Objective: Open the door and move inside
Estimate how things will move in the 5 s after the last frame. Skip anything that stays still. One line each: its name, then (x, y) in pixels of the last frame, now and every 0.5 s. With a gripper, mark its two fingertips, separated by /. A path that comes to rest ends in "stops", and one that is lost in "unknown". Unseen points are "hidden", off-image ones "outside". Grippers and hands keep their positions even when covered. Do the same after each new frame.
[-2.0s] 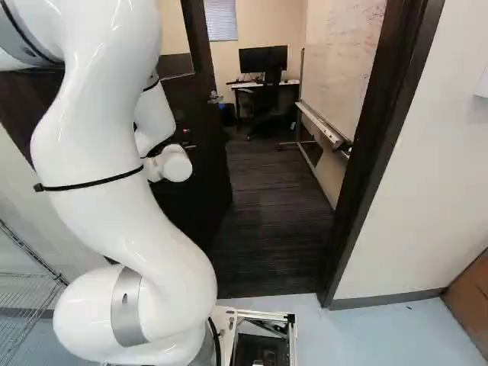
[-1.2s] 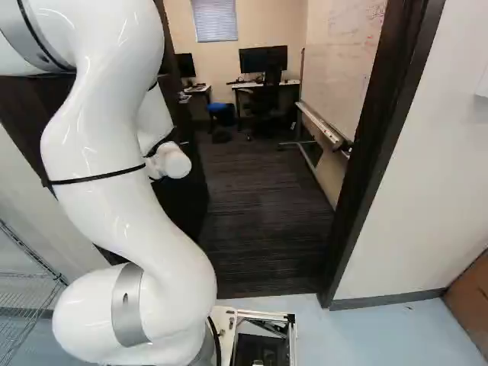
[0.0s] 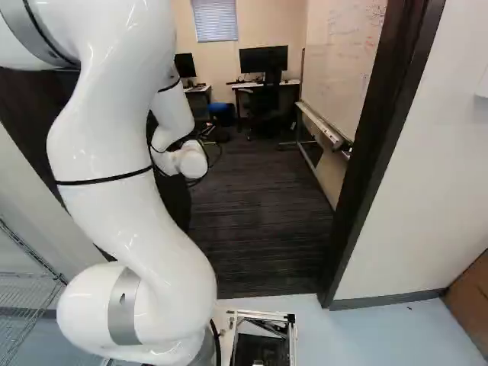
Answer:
dark brown wooden door: (113, 122) (113, 122) (113, 122) (113, 122) (113, 122) (113, 122) (113, 122) (112, 123) (106, 127) (97, 133) (87, 140)
black robot gripper: (209, 124)/(165, 117) (211, 125)/(167, 119) (216, 129)/(169, 124) (225, 138)/(172, 133) (234, 153)/(175, 149) (240, 164)/(176, 161) (242, 169)/(176, 166) stops

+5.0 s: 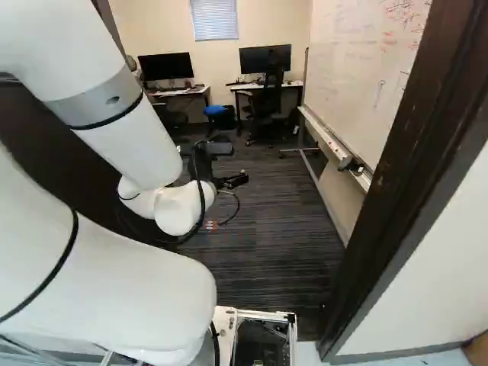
dark brown wooden door: (86, 141) (80, 153) (72, 164) (66, 174) (61, 182) (53, 192) (42, 209) (35, 247) (32, 300) (27, 332) (22, 345)

